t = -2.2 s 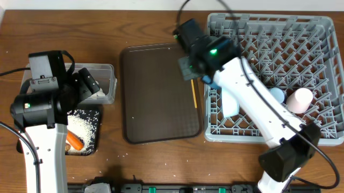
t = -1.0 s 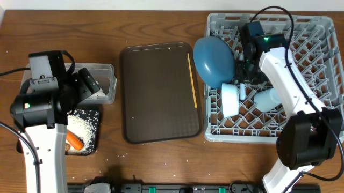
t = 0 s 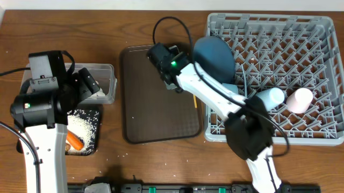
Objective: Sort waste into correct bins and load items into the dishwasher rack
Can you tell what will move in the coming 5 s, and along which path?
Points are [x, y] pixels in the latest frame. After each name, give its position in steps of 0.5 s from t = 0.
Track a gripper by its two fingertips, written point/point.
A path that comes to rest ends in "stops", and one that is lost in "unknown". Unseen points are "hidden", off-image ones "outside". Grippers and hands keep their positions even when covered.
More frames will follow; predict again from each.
wooden chopstick: [192, 80] [192, 80] [192, 80] [191, 81] [186, 83] [174, 90] [171, 92] [171, 94] [186, 80] [206, 61] [247, 77]
right gripper: [177, 91]/[188, 86] [178, 92]/[189, 86] [180, 92]/[190, 86] [181, 93]/[191, 87] [177, 94]/[188, 88] [167, 96]/[177, 90] [163, 96]/[174, 90] [168, 96]/[172, 94] [185, 82]/[188, 80] [205, 64]/[209, 63] [245, 72]/[249, 72]

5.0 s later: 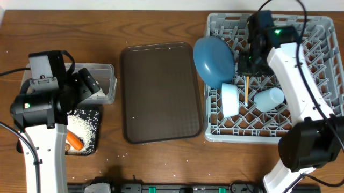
wooden chopstick: [247, 77] [247, 77] [237, 76] stops
left gripper: [71, 103]/[97, 86] [71, 103]/[97, 86] [71, 103]/[97, 86] [71, 103]/[97, 86] [71, 103]/[97, 86] [71, 103]/[97, 86] [71, 103]/[97, 86] [71, 103]/[97, 86] [59, 93]/[88, 77] [69, 101]/[106, 95] [86, 110]/[121, 108]
right gripper: [245, 72]/[249, 72] [245, 76]/[249, 76] [236, 62]/[254, 62] [236, 66]/[260, 62] [256, 92]/[283, 87] [259, 103]/[292, 102] [258, 106]/[292, 110] stops

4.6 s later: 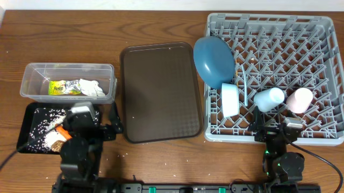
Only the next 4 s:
left gripper: [74, 106]/[114, 102] [89, 112]/[123, 110] stops

